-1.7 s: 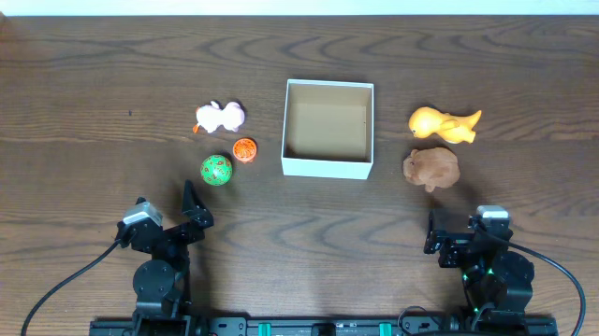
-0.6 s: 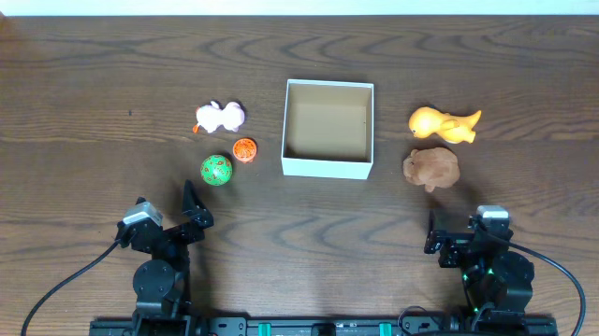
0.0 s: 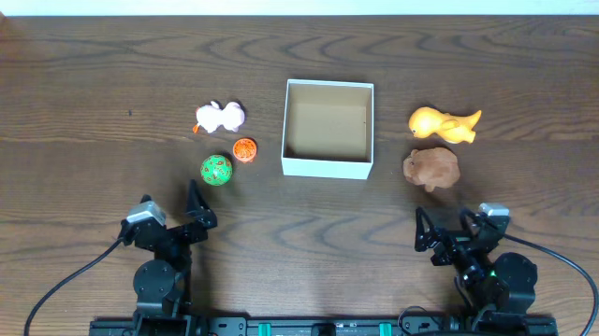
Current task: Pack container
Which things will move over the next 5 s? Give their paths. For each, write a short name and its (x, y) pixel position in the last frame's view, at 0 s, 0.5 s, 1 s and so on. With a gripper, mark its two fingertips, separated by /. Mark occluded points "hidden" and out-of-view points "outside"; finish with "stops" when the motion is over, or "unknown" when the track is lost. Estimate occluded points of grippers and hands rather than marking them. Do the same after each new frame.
brown plush animal: (431, 168) (431, 168) (431, 168) (431, 168) (431, 168) (425, 159) (397, 116) (356, 94) (329, 102) (316, 120) (315, 121)
robot's left gripper: (148, 196)/(193, 182) (138, 174)/(189, 160) (130, 126)/(184, 114) (108, 155)/(158, 139) stops
robot's right gripper: (418, 207)/(457, 207) (428, 184)/(471, 186) (434, 138)/(485, 142) (412, 146)/(458, 145) (413, 163)/(452, 165) (426, 160)/(428, 160) (404, 124)/(407, 123) (348, 83)/(351, 83) (319, 107)/(321, 107) (307, 116)/(333, 115) (302, 108)/(338, 104)

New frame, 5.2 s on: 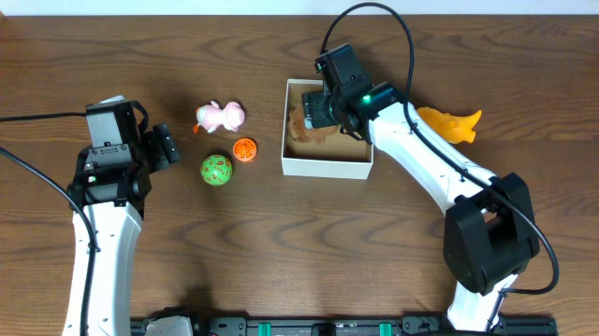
yellow toy animal: (445, 125) (445, 125) (444, 125) (443, 125) (440, 122) (440, 124) (438, 123) (440, 120) (439, 129) (404, 106) (338, 119)
robot's right gripper: (307, 109)/(338, 105) (402, 87)/(444, 91) (431, 116)/(475, 127) (431, 125)/(462, 133) (448, 132)/(448, 132) (435, 98)/(480, 107) (427, 106)/(470, 115) (434, 113)/(450, 117) (441, 127)/(442, 127) (407, 95)/(409, 95) (329, 108)/(331, 108)

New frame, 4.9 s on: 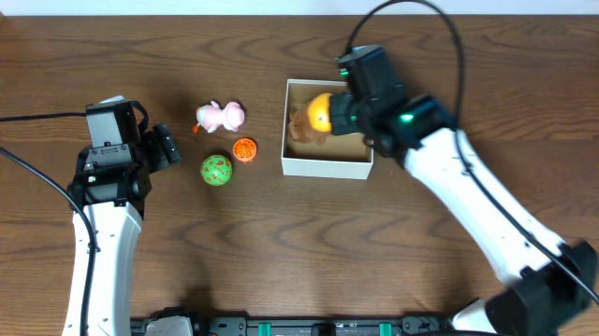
yellow toy animal: (341, 116) (328, 133) (318, 147) stops
robot's left gripper: (109, 156)/(159, 140) (109, 156)/(159, 140) (109, 156)/(158, 140) (109, 156)/(159, 140) (108, 154)/(158, 138) (142, 140)/(185, 131) (186, 103)/(226, 106) (205, 112)/(239, 118) (216, 112)/(227, 114) (215, 106)/(217, 106) (256, 93)/(257, 94)
robot's right gripper: (340, 104)/(341, 104) (318, 133)/(319, 133) (305, 139)/(336, 137) (325, 97)/(363, 95) (396, 90)/(444, 95) (480, 96)/(526, 120) (479, 101)/(522, 124) (478, 110)/(519, 132) stops

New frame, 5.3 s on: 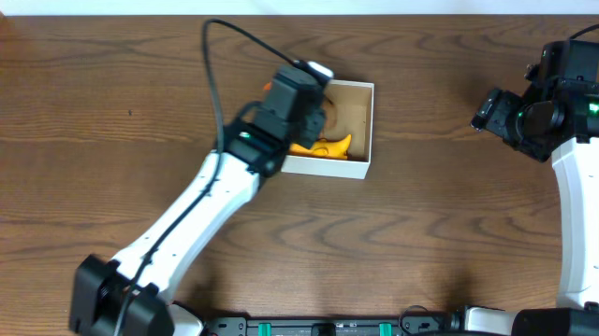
pink and white toy duck: (285, 104) (320, 111) (338, 112) (342, 112) hidden (346, 118) stops
robot's left gripper: (306, 103)/(307, 104) (349, 114)/(350, 115) (359, 109)/(360, 110) (358, 104)/(369, 113) (340, 80)/(369, 100) (254, 120)/(285, 132) (184, 170)/(220, 167) (192, 173)/(231, 167) (201, 177)/(232, 174) (202, 157)/(225, 156) (275, 134)/(298, 141)

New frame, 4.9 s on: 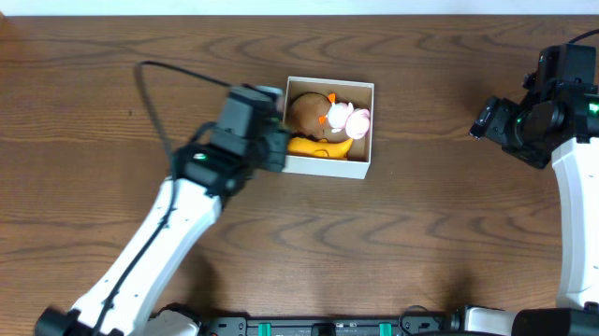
robot's left gripper: (262, 134)/(285, 139) (326, 141)/(346, 150) (336, 137)/(356, 150) (326, 129)/(359, 151) (226, 118)/(252, 123) (215, 143)/(247, 143) (227, 148)/(238, 148) (308, 135)/(309, 135) (342, 153)/(343, 153) (357, 146)/(357, 147) (358, 149)/(359, 149)
robot's right gripper: (476, 126)/(516, 146) (475, 128)/(516, 149) (475, 129)/(515, 150) (474, 131)/(514, 152) (474, 129)/(514, 149) (474, 128)/(514, 149) (474, 128)/(514, 149) (491, 135)/(497, 139) stops

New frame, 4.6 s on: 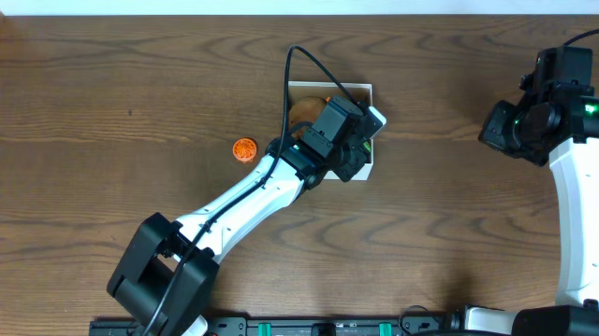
robot's left gripper: (358, 144)/(359, 145) (358, 148)/(359, 149) (361, 111)/(362, 112) (350, 137)/(351, 137) (348, 145)/(348, 145) (351, 128)/(353, 130) (359, 117)/(362, 119) (334, 114)/(336, 116) (334, 119)/(337, 121) (341, 105)/(344, 108) (356, 143)/(359, 146)

